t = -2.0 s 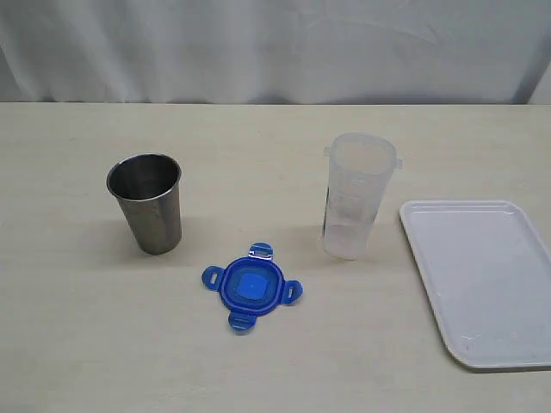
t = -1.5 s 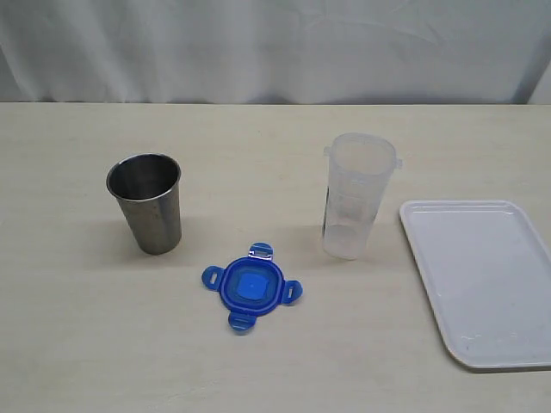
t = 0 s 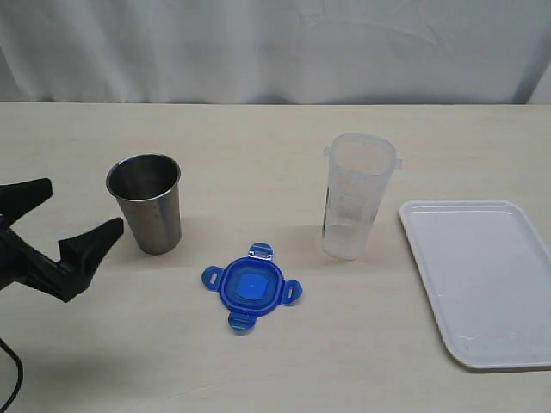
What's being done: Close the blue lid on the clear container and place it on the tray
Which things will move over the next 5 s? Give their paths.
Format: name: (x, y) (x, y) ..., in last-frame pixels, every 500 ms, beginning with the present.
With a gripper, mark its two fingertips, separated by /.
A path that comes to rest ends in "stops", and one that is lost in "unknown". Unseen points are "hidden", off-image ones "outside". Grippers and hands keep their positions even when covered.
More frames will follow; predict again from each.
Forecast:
steel cup: (148, 202) (148, 202) (148, 202) (148, 202) (161, 198) (163, 196) (164, 183) (186, 129) (256, 97) (296, 92) (310, 102)
black gripper: (121, 225)/(51, 186) (149, 230)/(94, 189) (166, 228)/(121, 188) (183, 222)/(142, 184) (203, 215)/(165, 178) (203, 213)/(169, 178) (201, 197)/(173, 167) (224, 145)/(199, 117) (294, 117)/(271, 89) (331, 114)/(310, 85) (343, 127)/(323, 93)

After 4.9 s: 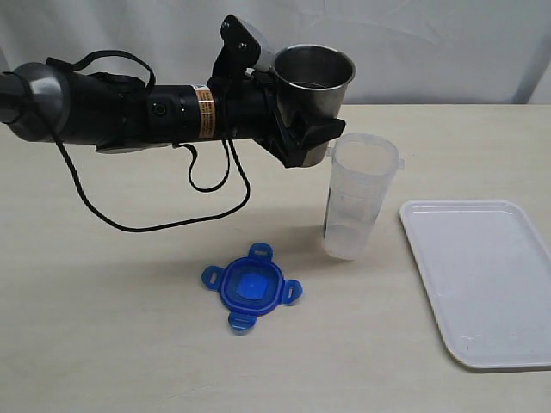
steel cup: (311, 102) (309, 103) (307, 105) (310, 107) (310, 104) (310, 102) (310, 82) (322, 81) (330, 90) (327, 93) (325, 96)
black gripper: (344, 126)/(323, 93) (337, 131)/(322, 94) (330, 137)/(320, 96) (335, 139)/(324, 97) (335, 137)/(324, 95) (334, 134)/(324, 92) (333, 114)/(324, 73) (340, 117)/(332, 69) (342, 128)/(336, 74) (336, 130)/(331, 73) (331, 131)/(329, 73)

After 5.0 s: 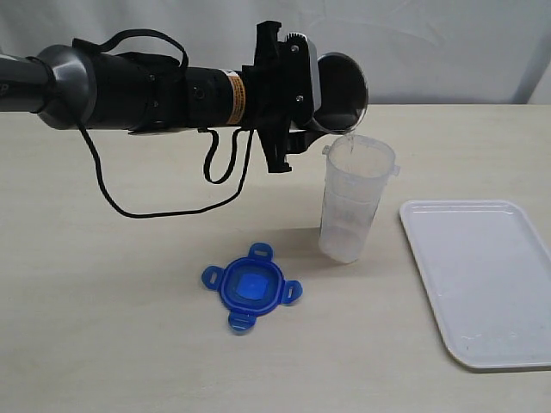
steel cup: (325, 96) (325, 96) (325, 96) (324, 93) (323, 90) (322, 83) (221, 46) (161, 83) (162, 103) (164, 112) (168, 113)
black gripper: (331, 131)/(329, 73) (330, 132)/(328, 73) (330, 132)/(328, 73) (332, 129)/(328, 73) (335, 126)/(327, 74) (338, 119)/(325, 71) (258, 58)/(232, 37) (193, 89)/(166, 76) (192, 107)/(166, 95) (193, 116)/(167, 103) (197, 118)/(169, 105)

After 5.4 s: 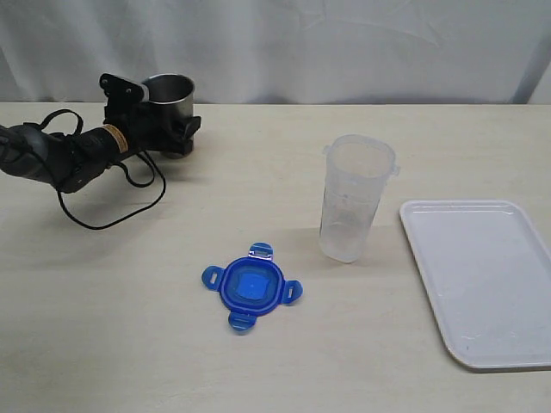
black gripper: (201, 120)/(171, 106) (214, 120)/(168, 102) (216, 129)/(170, 106) (217, 132)/(172, 108) (217, 134)/(173, 109) (214, 138)/(171, 111) (211, 141)/(169, 113) (152, 144)/(119, 120) (77, 110)/(53, 96) outside outside

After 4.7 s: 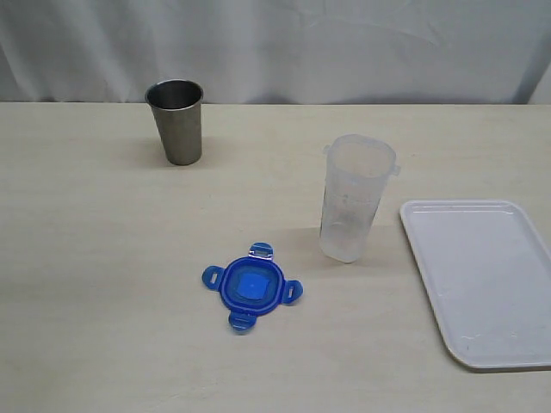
black gripper: outside outside outside outside (98, 181)/(83, 146) (158, 213)/(147, 177) (218, 244)/(211, 209) (225, 268)/(226, 234) (222, 280)/(229, 247) (227, 279)/(236, 247) (232, 274)/(240, 253)

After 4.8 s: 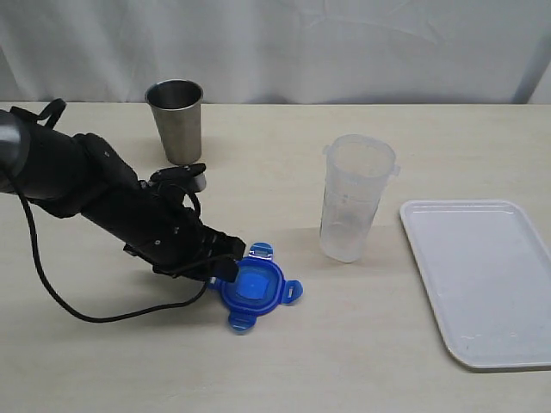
blue lid: (252, 286) (252, 286) (252, 286) (252, 286) (253, 281) (255, 276) (257, 272) (258, 264) (261, 240) (303, 201) (378, 160)
black gripper: (235, 277)/(244, 250) (227, 269)/(233, 258) (242, 333)/(239, 301) (244, 337)/(241, 305) (241, 332)/(243, 301) (242, 321)/(245, 294) (246, 305)/(248, 285) (250, 289)/(251, 272) (253, 248)/(254, 235) (291, 202)/(296, 188) (372, 169)/(377, 152)

